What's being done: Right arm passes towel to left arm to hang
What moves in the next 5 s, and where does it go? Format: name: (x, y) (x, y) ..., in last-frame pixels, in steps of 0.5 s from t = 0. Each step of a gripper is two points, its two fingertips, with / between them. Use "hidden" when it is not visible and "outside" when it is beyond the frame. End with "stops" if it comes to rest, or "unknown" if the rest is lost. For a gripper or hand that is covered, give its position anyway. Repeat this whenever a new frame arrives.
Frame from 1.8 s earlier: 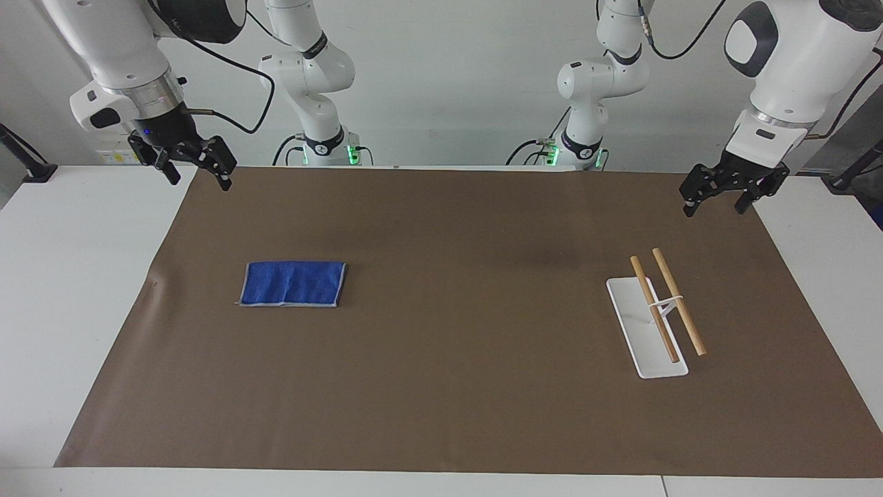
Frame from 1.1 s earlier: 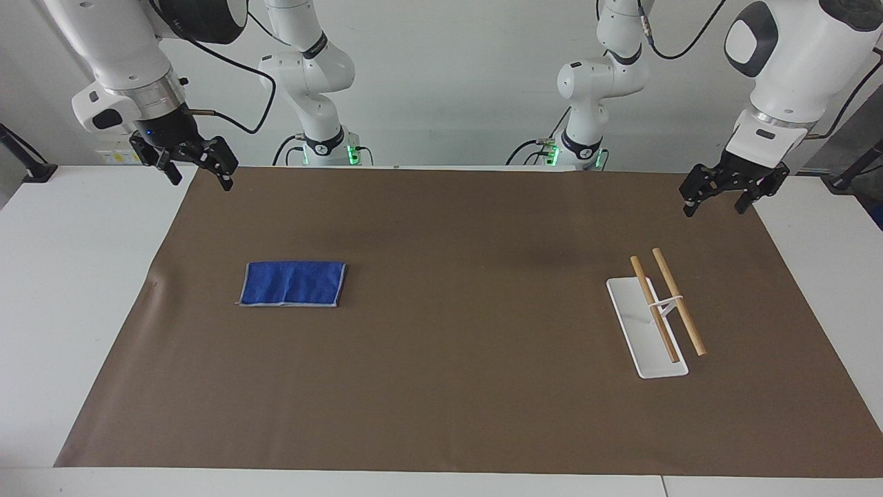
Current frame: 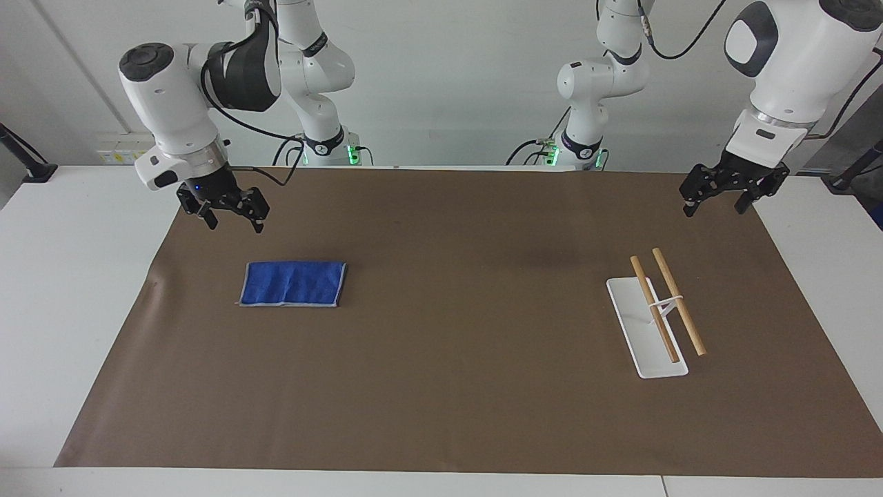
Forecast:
blue towel: (292, 283) (292, 283) (292, 283) (293, 283) (294, 284) (295, 285) (299, 285) (310, 283) (362, 278) (436, 275) (494, 272)
robot's right gripper: (238, 252)/(277, 255) (258, 280)/(294, 281) (261, 284)/(297, 283) (265, 284)/(301, 283) (273, 286)/(298, 285) (284, 287)/(286, 287) (281, 281)/(283, 281) (310, 273)/(312, 273) (377, 266)/(379, 266) (447, 265)/(447, 266) (477, 262)/(477, 263)

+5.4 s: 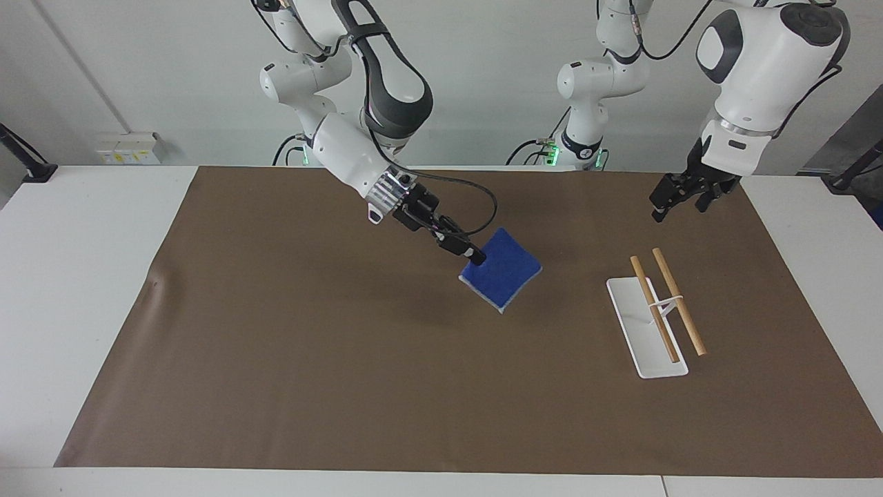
blue towel: (501, 269) (505, 268) (512, 264) (520, 261) (521, 260) (520, 259) (518, 258) (527, 265) (563, 284) (651, 305) (676, 306)
robot's left gripper: (664, 217)/(706, 208) (625, 246)/(645, 227) (598, 258)/(596, 239) (562, 270)/(557, 251) (564, 276)/(554, 259) (553, 282)/(550, 276) (549, 278)/(549, 278) (559, 282)/(559, 282) (635, 301)/(635, 301) (714, 304)/(713, 304) (747, 300)/(747, 299)
robot's right gripper: (482, 260)/(482, 261) (486, 258)/(486, 259) (495, 253)/(495, 254) (498, 252)/(498, 254) (501, 250)/(501, 252) (502, 251)/(501, 252) (502, 251)/(501, 252) (481, 257)/(479, 266) (437, 279)/(456, 274) (377, 305)/(412, 294) (294, 311)/(337, 301)

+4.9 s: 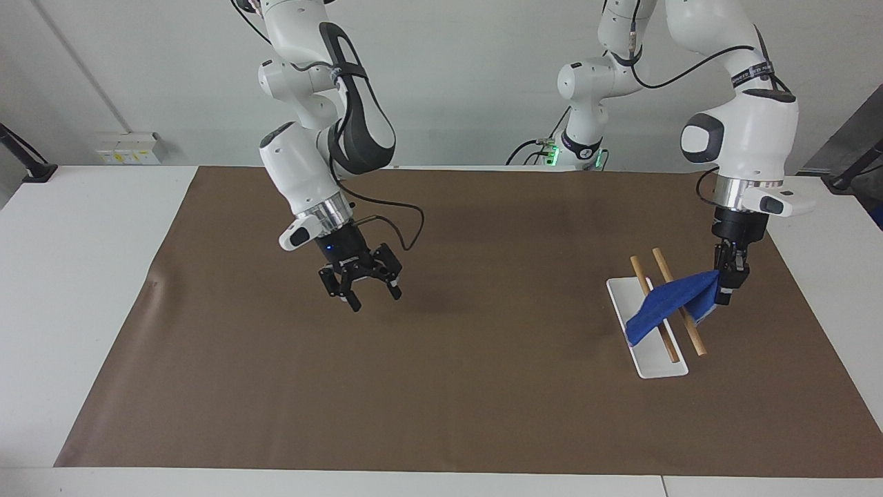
blue towel: (673, 305) (686, 309) (682, 316) (696, 313) (699, 314) (693, 317) (687, 319) (682, 323) stops
robot's left gripper: (744, 300)/(744, 300) (743, 303)/(743, 302) (753, 307)/(753, 306) (768, 300)/(768, 299) (770, 300)/(770, 299) (756, 312)/(756, 311) (737, 320)/(737, 319) (741, 326)/(741, 326) (727, 329)/(727, 329) (721, 333)/(720, 332) (745, 342)/(738, 322)
robot's right gripper: (311, 313)/(352, 303) (258, 278)/(305, 276) (208, 221)/(257, 224) (190, 194)/(238, 199) (194, 192)/(241, 198) (191, 180)/(239, 186) stops

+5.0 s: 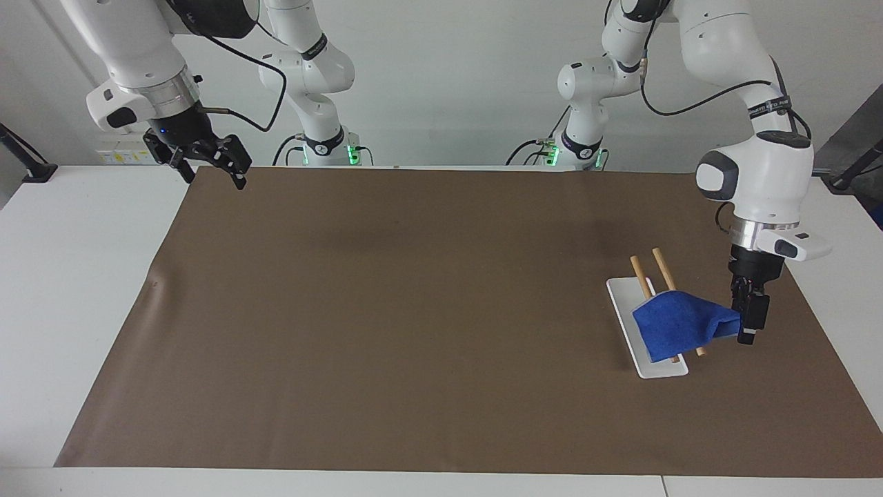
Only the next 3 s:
robot's left gripper: (746, 342)/(739, 321) (756, 344)/(746, 320) (738, 340)/(735, 314) (704, 306)/(724, 284) (688, 250)/(725, 241) (697, 207)/(745, 202) (706, 207)/(755, 205)

